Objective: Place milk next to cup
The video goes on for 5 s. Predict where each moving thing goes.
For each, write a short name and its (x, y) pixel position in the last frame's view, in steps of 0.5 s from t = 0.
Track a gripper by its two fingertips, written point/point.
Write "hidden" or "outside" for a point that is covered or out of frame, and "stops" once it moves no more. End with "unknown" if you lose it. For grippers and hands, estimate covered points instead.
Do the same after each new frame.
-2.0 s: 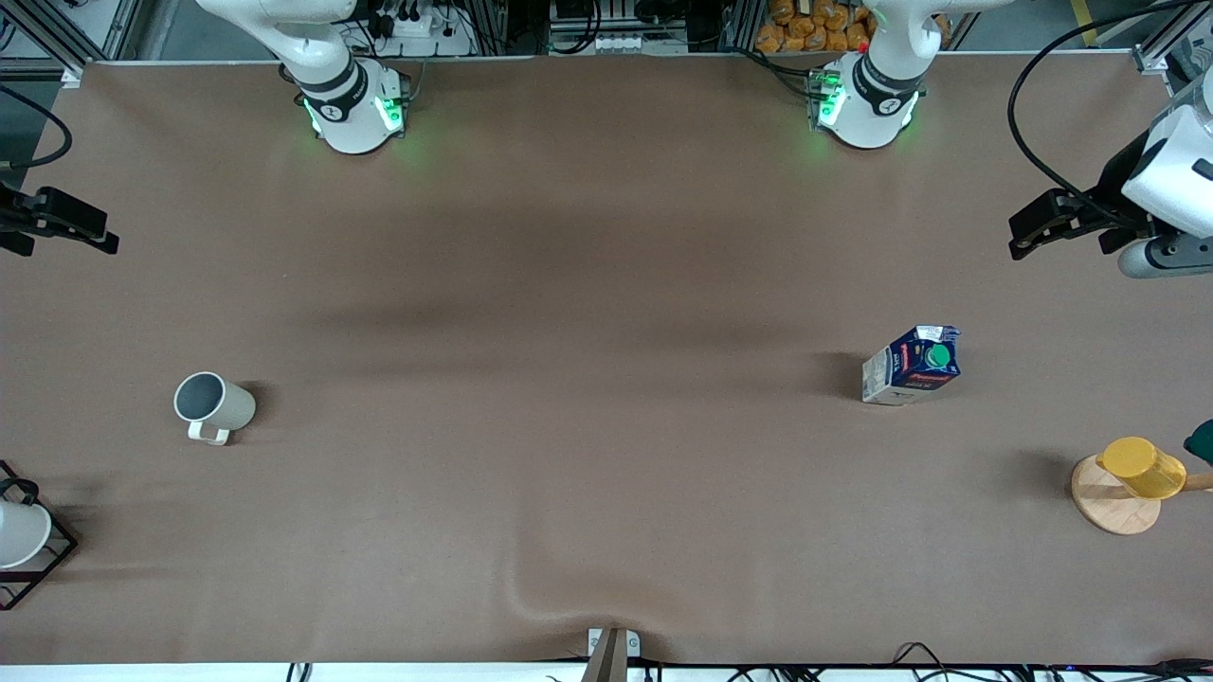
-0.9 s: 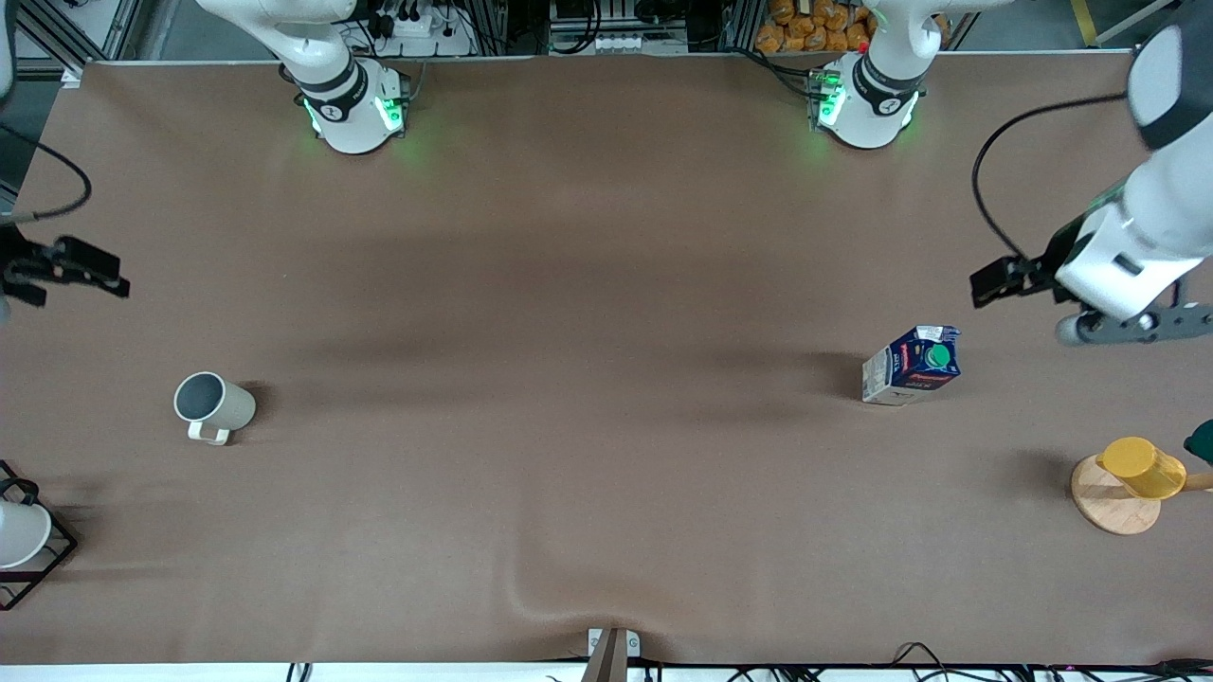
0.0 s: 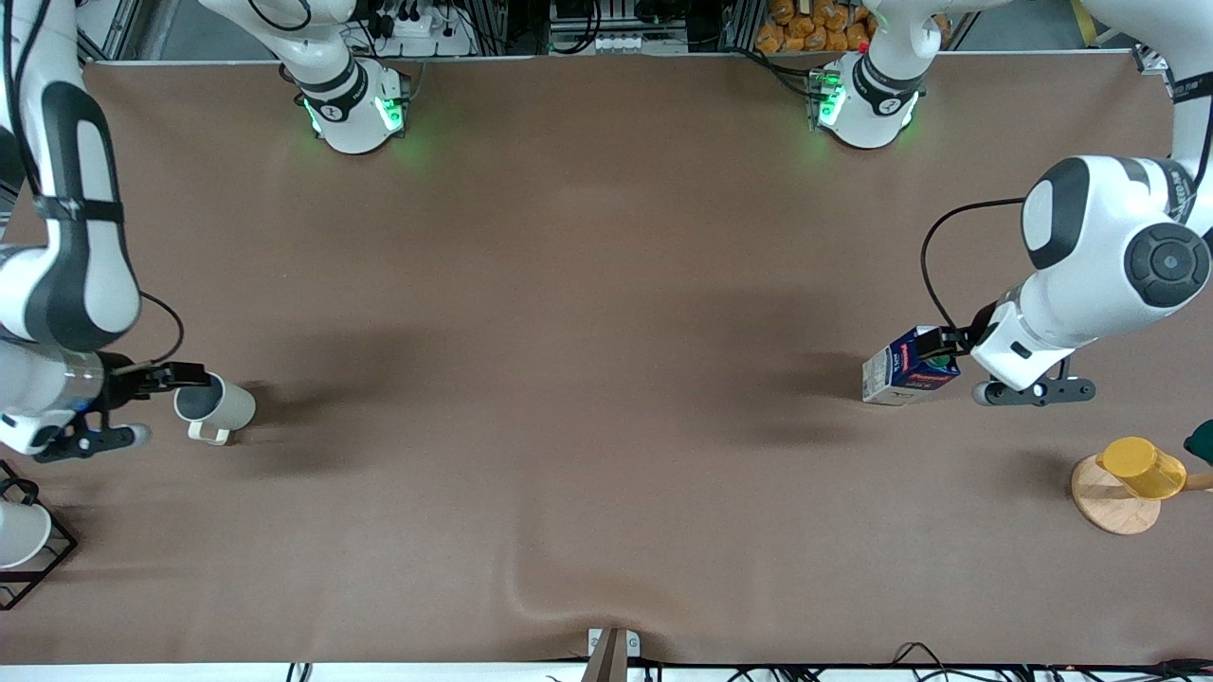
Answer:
grey mug: (214, 404) (214, 404) (214, 404) (214, 404) (215, 416) (216, 439) (303, 439) (424, 430) (545, 421) (594, 412) (603, 403)
blue and white milk carton: (910, 366) (910, 366) (910, 366) (910, 366) (910, 367) (911, 370) (913, 365) (914, 356) (915, 347) (891, 336) (854, 325)
robot's left gripper: (924, 355)/(985, 352) (915, 357)/(974, 357) (909, 354)/(965, 357) (909, 356)/(956, 358) (913, 357)/(950, 359) (919, 359)/(945, 360) (930, 359)/(958, 361) (940, 348)/(969, 350) (926, 338)/(956, 339) (891, 323)/(921, 322) (849, 311)/(879, 307)
robot's right gripper: (147, 393)/(204, 381) (188, 404)/(240, 393) (199, 405)/(248, 394) (217, 400)/(238, 395) (221, 399)/(225, 398) (208, 421)/(211, 420) (301, 436)/(303, 434) (433, 413)/(436, 411) (548, 388)/(550, 385) (596, 382)/(596, 380) (594, 382)/(594, 378)

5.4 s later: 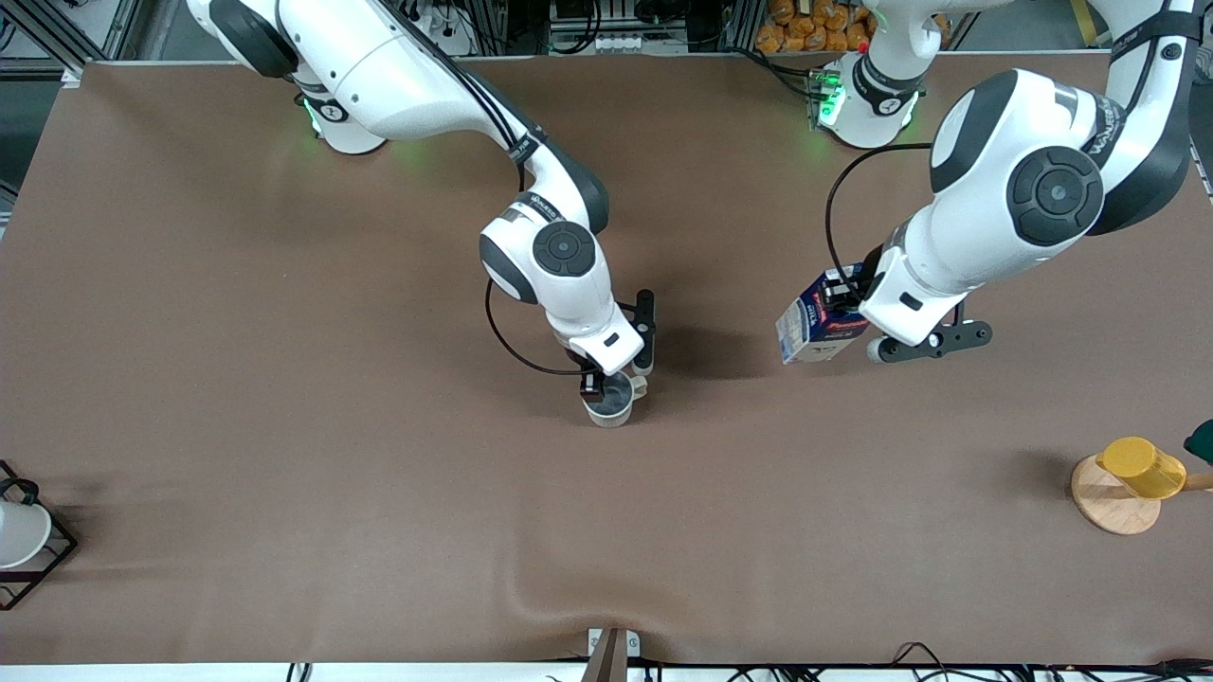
blue and white milk carton: (823, 314) (752, 310) (682, 305) (635, 311) (618, 328) stops
robot's left gripper: (829, 306)/(858, 300) (760, 282)/(789, 276) (680, 283)/(709, 280) (626, 286)/(654, 286) (606, 303)/(632, 304) (613, 316)/(640, 315) (599, 317)/(644, 316) (600, 321)/(661, 320) (792, 327)/(863, 311) (931, 303)/(1008, 288) (973, 279)/(1052, 270)
robot's right gripper: (599, 393)/(601, 359) (549, 404)/(563, 349) (334, 454)/(376, 399) (161, 398)/(222, 351) (92, 318)/(168, 293) (51, 246)/(131, 247) (19, 229)/(102, 227) (21, 244)/(102, 242) (37, 251)/(115, 250) (44, 248)/(121, 250) (44, 244)/(121, 246)

